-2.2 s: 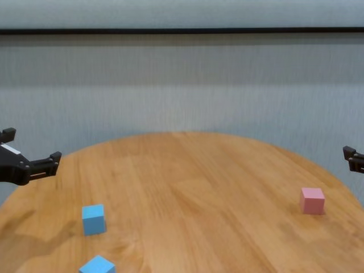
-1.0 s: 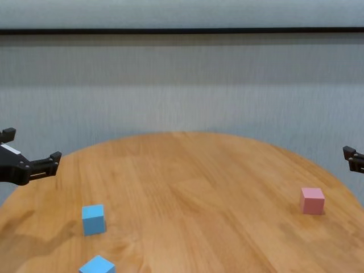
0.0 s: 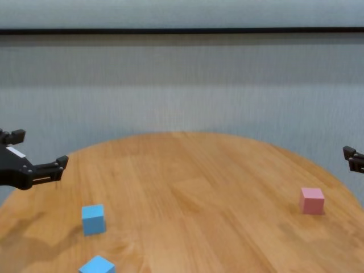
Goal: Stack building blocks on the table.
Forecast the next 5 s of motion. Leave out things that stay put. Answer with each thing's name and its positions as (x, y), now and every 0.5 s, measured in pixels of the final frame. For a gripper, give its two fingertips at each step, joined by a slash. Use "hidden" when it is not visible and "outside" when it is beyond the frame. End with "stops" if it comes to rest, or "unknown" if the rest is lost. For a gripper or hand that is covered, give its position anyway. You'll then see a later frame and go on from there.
robot's left gripper: (23, 125)/(62, 150) (28, 127)/(62, 155) (25, 141)/(55, 169) (35, 168)/(63, 198) (47, 199)/(73, 234) (58, 217)/(84, 255) (67, 219)/(92, 261) (81, 229)/outside (93, 235)/outside (96, 235)/outside (98, 237)/outside

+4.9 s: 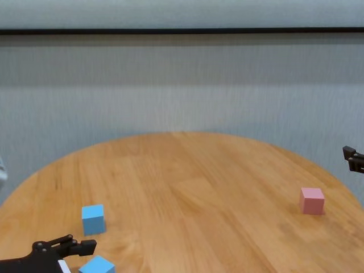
blue cube: (97, 271) (97, 271) (97, 271) (97, 271) (97, 271) (97, 271) (97, 272) (99, 267) (111, 239) (150, 196) (179, 178)
robot's left gripper: (97, 237)/outside (99, 238)/outside (100, 238)/outside (101, 239)/outside (99, 241)/outside (100, 243)/outside (103, 249)/outside (105, 248)/(115, 265) (118, 215)/(128, 228) (151, 173)/(162, 184) (178, 160)/(190, 170)

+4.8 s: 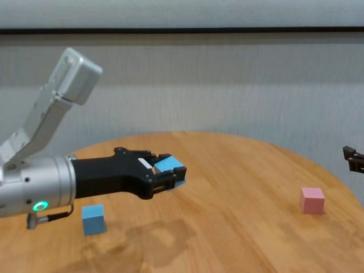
blue cube: (170, 173) (192, 185) (203, 194) (199, 197) (196, 198) (193, 198) (191, 203) stops
robot's left gripper: (169, 161)/(181, 171) (192, 165)/(203, 175) (205, 175)/(216, 185) (201, 180)/(212, 189) (198, 179)/(209, 188) (194, 181)/(205, 190) (190, 180)/(203, 191) (180, 164)/(201, 180) (152, 145)/(179, 165) (128, 147)/(155, 168) (118, 152)/(144, 173)

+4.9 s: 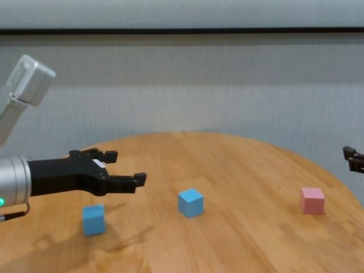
robot's right gripper: (343, 150)/outside (344, 151)/outside (342, 156)/outside (335, 170)/outside (323, 190)/(363, 173) (308, 198)/(346, 181) (297, 192)/(334, 175) (294, 189)/(330, 175) (291, 190)/(327, 180) (288, 193)/(323, 183) (283, 194)/(318, 183)

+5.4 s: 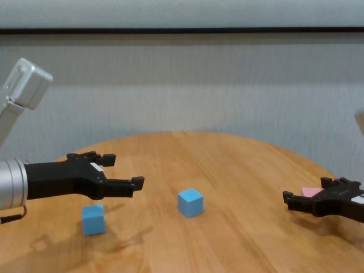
pink cube: (312, 201) (312, 201) (312, 201) (312, 201) (310, 202) (309, 198) (312, 177) (308, 155) (270, 131) (232, 142) (200, 161)
robot's right gripper: (282, 194)/(316, 183) (281, 196)/(316, 184) (280, 197)/(315, 186) (280, 198)/(311, 188) (284, 196)/(306, 189) (288, 191)/(305, 186) (291, 171)/(308, 165) (281, 149)/(299, 141) (244, 128)/(261, 121) (200, 133)/(217, 125) (177, 156)/(193, 146)

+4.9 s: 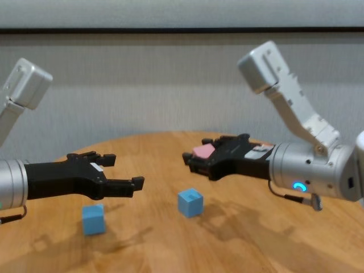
pink cube: (204, 158) (186, 171) (184, 172) (186, 167) (193, 170) (195, 173) (192, 177) (192, 180) (191, 183) stops
robot's right gripper: (181, 152)/(197, 142) (165, 168)/(182, 157) (160, 168)/(176, 156) (163, 164)/(178, 152) (172, 167)/(187, 156) (172, 170)/(187, 159) (170, 173)/(185, 162) (170, 177)/(185, 166) (168, 180)/(183, 168) (168, 182)/(183, 171) (170, 184)/(184, 173)

